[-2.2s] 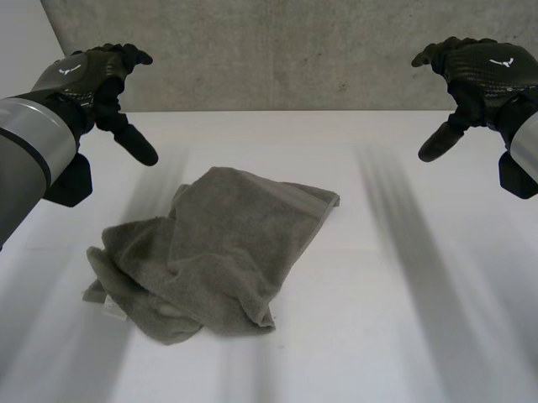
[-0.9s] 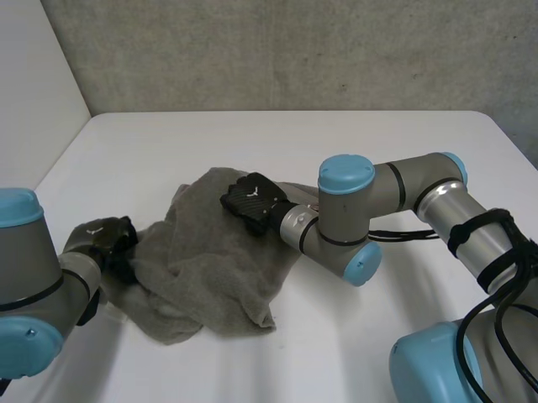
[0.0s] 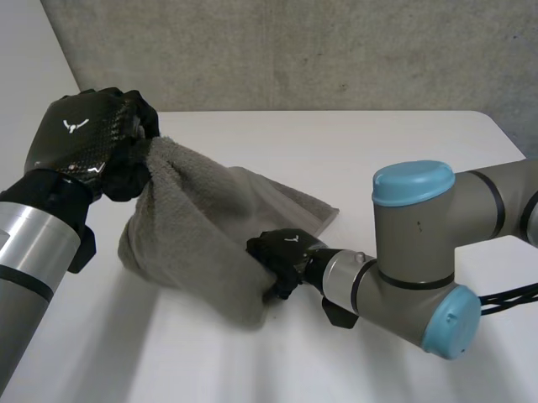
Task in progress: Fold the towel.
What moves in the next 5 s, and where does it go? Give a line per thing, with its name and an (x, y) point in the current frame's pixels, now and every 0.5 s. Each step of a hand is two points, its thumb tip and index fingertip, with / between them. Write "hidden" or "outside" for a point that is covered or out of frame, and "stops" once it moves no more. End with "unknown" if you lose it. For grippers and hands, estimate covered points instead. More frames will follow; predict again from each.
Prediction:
grey towel: (214, 228) (235, 246) (229, 277) (206, 293) (223, 190) (262, 97) (275, 224) (282, 285) (282, 285) (282, 285) (271, 160)
left robot hand: (146, 171)/(155, 139) (171, 182)/(182, 152) (161, 207)/(173, 180) (136, 209)/(146, 183) (129, 134)/(138, 107) (143, 117)/(155, 75) (175, 272)/(200, 201) (173, 340)/(200, 267) (141, 330)/(158, 278) (151, 332)/(165, 296) outside
right robot hand: (269, 296)/(250, 249) (308, 253)/(281, 214) (306, 248)/(272, 193) (276, 234)/(247, 181) (271, 195)/(250, 165) (336, 166)/(307, 134) (379, 257)/(334, 208) (384, 286)/(340, 238) (354, 259)/(327, 228) (341, 249)/(320, 238) outside

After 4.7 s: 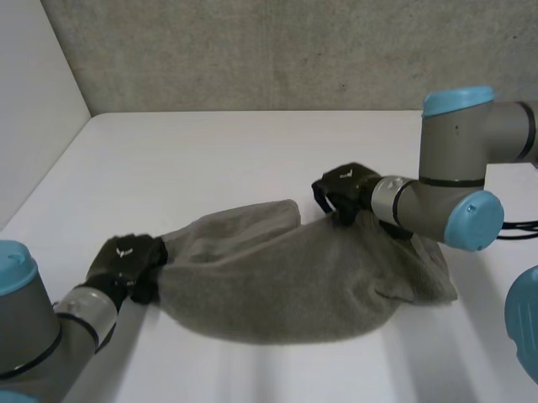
grey towel: (290, 273) (259, 84) (251, 162) (263, 199) (268, 202) (270, 204) (272, 206) (272, 204) (274, 182) (284, 162) (293, 190)
left robot hand: (154, 293)/(164, 262) outside (156, 256)/(164, 235) (157, 267)/(167, 224) (153, 254)/(161, 221) (145, 242)/(152, 219) (132, 239)/(141, 215) (127, 236)/(135, 213) (109, 206)/(116, 181) (75, 159)/(87, 124) (124, 209)/(138, 183)
right robot hand: (343, 222)/(327, 212) outside (357, 250)/(336, 232) (397, 252)/(381, 233) (407, 259)/(393, 239) (408, 267)/(393, 246) (411, 271)/(398, 249) (416, 264)/(405, 244) (451, 205)/(440, 184) (514, 122)/(496, 97) (479, 190)/(454, 168)

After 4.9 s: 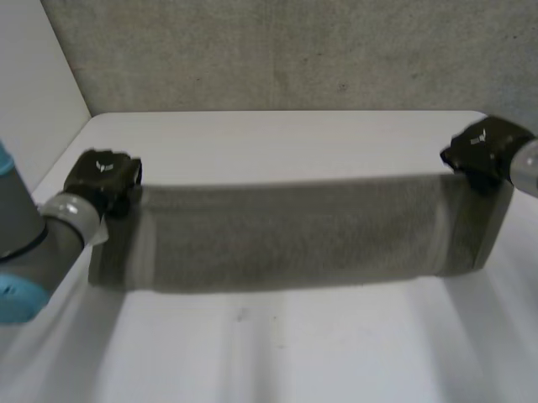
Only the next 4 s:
grey towel: (294, 232) (286, 21) (278, 141) (275, 187) (276, 191) (279, 206) (282, 212) (280, 206) (279, 208)
left robot hand: (124, 209)/(138, 183) outside (129, 231)/(137, 208) (124, 232)/(132, 209) (119, 227)/(127, 204) (119, 213)/(128, 190) (124, 195)/(134, 173) (137, 184)/(150, 138) (133, 198)/(142, 123)
right robot hand: (479, 190)/(454, 168) outside (432, 244)/(409, 213) (438, 241)/(417, 210) (444, 230)/(423, 201) (444, 212)/(420, 186) (436, 188)/(413, 165) (424, 156)/(403, 117) (437, 200)/(411, 149)

